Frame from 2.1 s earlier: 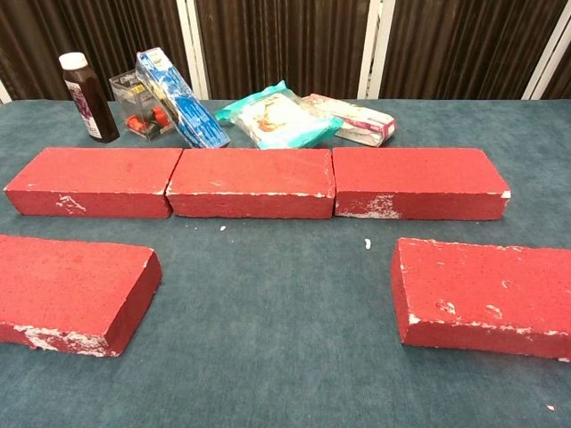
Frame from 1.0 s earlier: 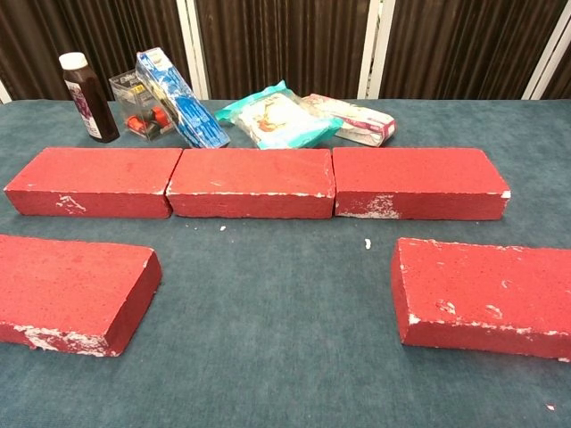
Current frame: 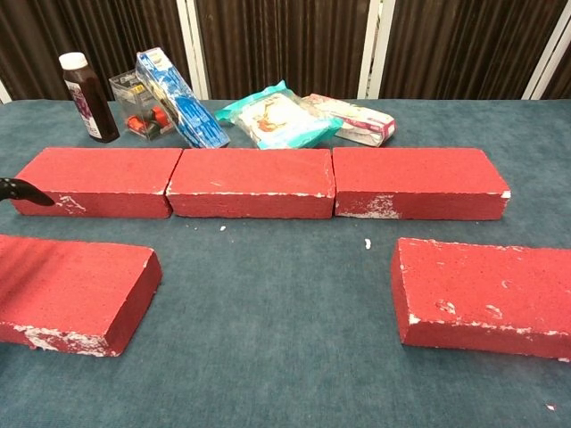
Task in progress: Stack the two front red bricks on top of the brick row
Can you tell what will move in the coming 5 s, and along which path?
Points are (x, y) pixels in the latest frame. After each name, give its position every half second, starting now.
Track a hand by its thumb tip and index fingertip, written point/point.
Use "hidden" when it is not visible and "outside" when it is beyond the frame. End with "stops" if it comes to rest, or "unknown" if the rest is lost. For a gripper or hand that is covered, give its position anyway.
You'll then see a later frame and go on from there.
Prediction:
red foam brick: (22, 291) (22, 291) (22, 291) (22, 291) (24, 288) (24, 285) (24, 285) (20, 282) (10, 234) (50, 168) (125, 108)
left robot hand: (0, 308)/(54, 203) (0, 318)/(79, 211) (3, 328)/(91, 221) (17, 327)/(98, 225) (17, 329)/(95, 231) (8, 329)/(88, 233) (1, 330)/(82, 237) (0, 325)/(76, 235) (0, 272)/(53, 187) (44, 199)/(83, 123) (117, 132)/(157, 69)

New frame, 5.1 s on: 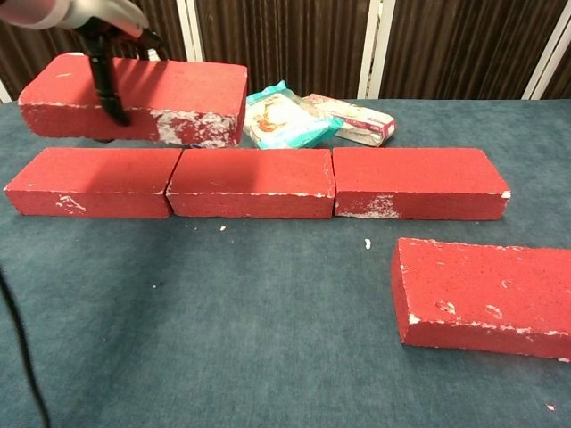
red foam brick: (135, 100) (146, 110) (148, 130) (145, 145) (145, 150) (150, 157) stops
left robot hand: (127, 123)/(167, 62) (138, 131)/(174, 74) (140, 151)/(174, 95) (136, 166)/(169, 111) (137, 171)/(172, 117) (138, 172)/(169, 122) (135, 170)/(165, 120) (135, 167)/(167, 116) (128, 114)/(156, 53) outside outside

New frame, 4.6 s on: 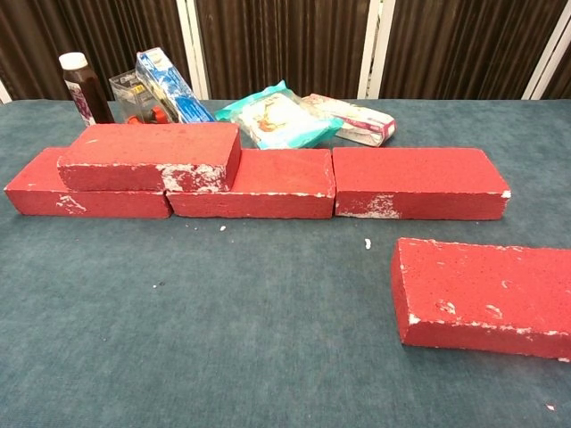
red foam brick: (516, 300) (516, 300) (516, 300) (516, 300) (516, 298) (515, 295) (502, 263) (464, 180) (385, 148) (365, 141) (347, 145)
right robot hand: outside outside (567, 331)/(488, 209) (545, 348)/(464, 230) (534, 349)/(461, 235) (527, 345)/(461, 235) (509, 308)/(451, 205) (463, 214)/(419, 127) (386, 177)/(346, 104) (363, 170)/(331, 101) (346, 173)/(317, 106)

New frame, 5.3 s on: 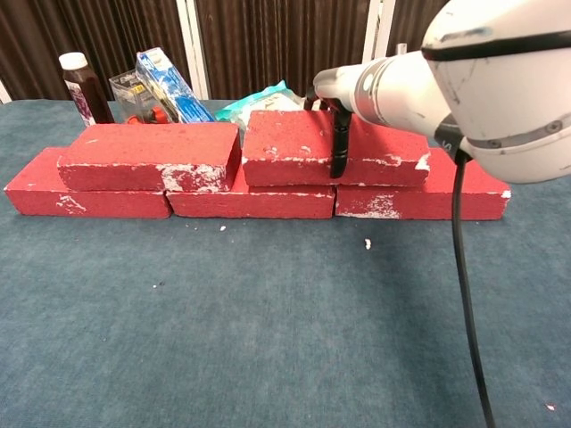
red foam brick: (335, 149) (326, 152) (324, 153) (322, 152) (318, 153) stops
right robot hand: (335, 177)/(307, 110) (326, 181)/(299, 114) (323, 181)/(299, 115) (322, 180)/(298, 114) (318, 181)/(294, 116) (317, 182)/(294, 117) (315, 181)/(292, 115) (310, 178)/(288, 111) (309, 167)/(284, 93) (372, 135)/(339, 26) (558, 174)/(535, 25)

